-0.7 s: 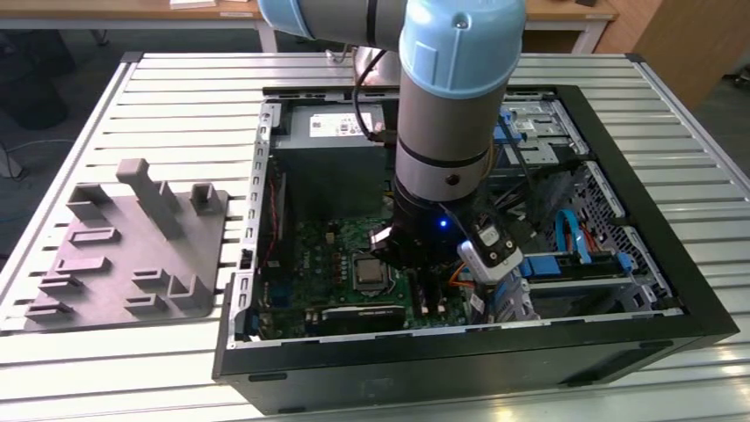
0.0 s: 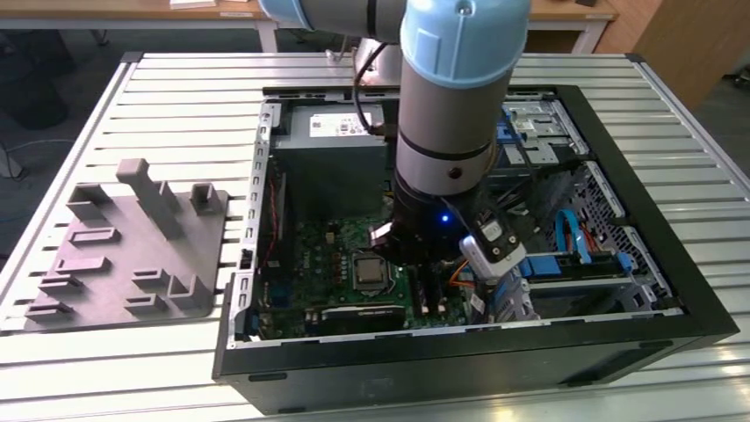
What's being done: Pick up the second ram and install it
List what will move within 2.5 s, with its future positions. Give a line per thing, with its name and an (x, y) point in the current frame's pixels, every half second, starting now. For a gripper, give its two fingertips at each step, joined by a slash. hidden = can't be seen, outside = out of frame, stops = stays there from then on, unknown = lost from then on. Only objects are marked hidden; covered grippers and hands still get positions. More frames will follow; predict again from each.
gripper: (428, 279)/(428, 279) (428, 275)/(428, 275) (426, 262)/(426, 262) (425, 256)/(425, 256) (427, 248)/(427, 248) (428, 243)/(428, 243)

